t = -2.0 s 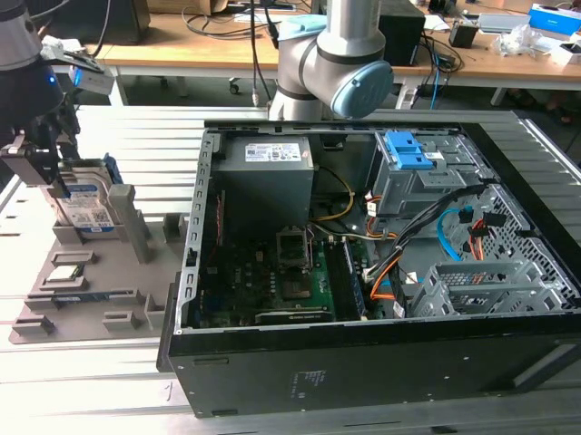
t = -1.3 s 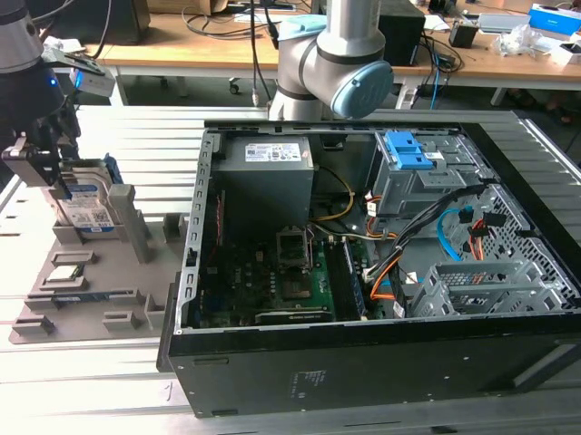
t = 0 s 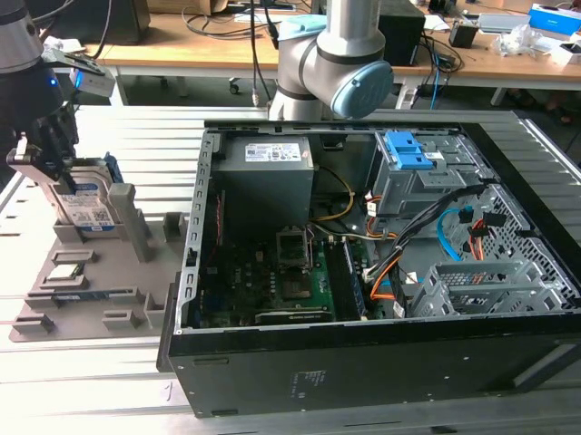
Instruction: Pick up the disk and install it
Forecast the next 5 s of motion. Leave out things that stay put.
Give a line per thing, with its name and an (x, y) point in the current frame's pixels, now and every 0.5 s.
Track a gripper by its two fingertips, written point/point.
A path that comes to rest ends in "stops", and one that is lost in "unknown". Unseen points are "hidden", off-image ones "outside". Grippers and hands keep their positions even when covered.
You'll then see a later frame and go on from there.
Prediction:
hard disk in blue caddy: (87, 198) (87, 198) (87, 198) (86, 195) (83, 188) (80, 181) (76, 171) (72, 161) (66, 147) (56, 124) (51, 112)
gripper: (88, 197)/(83, 210) (88, 197)/(83, 210) (88, 197)/(83, 210) (87, 195)/(82, 208) (84, 189)/(80, 202) (80, 180)/(75, 193) (75, 169)/(70, 182) (71, 160)/(66, 173) (67, 150)/(61, 163) (52, 122)/(45, 134) (47, 113)/(40, 125)

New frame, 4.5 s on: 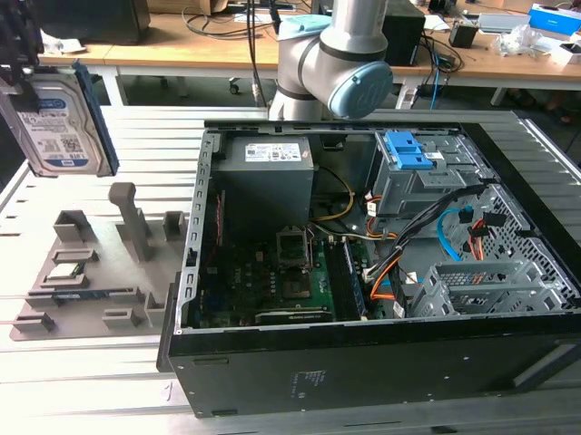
hard disk in blue caddy: (56, 124) (51, 112) (47, 102) (42, 93) (37, 80) (31, 66) (26, 53) (22, 45) (16, 32) (12, 21) (9, 12)
gripper: (52, 122)/(45, 134) (47, 113)/(40, 125) (42, 102)/(34, 114) (36, 92)/(29, 104) (29, 79)/(21, 90) (22, 65)/(13, 77) (16, 53)/(6, 65) (11, 44)/(1, 55) (4, 30)/outside outside outside

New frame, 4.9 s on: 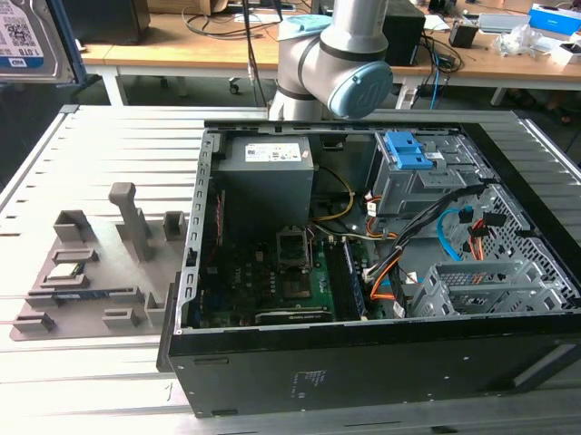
hard disk in blue caddy: (9, 13) (7, 8) (5, 3) (3, 1) (2, 0) hidden hidden hidden hidden hidden hidden

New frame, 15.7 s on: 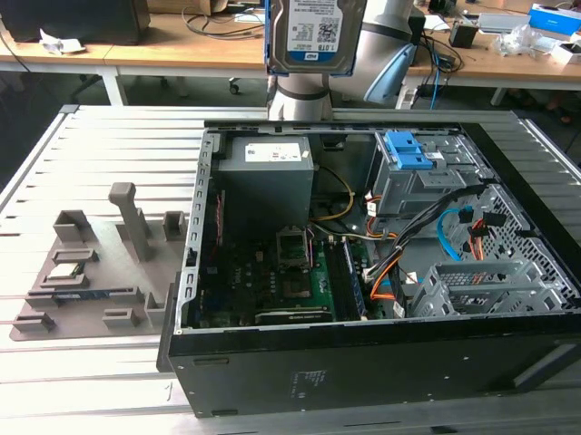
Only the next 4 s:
hard disk in blue caddy: (315, 11) (315, 16) (314, 21) (314, 26) (314, 31) (314, 36) (315, 42) (316, 50) (317, 57)
gripper: outside/(307, 2) outside/(306, 9) (303, 4)/(306, 15) (303, 11)/(306, 22) (302, 16)/(305, 28) (302, 21)/(305, 32) (302, 24)/(305, 36) (304, 31)/(307, 43) (306, 39)/(310, 51)

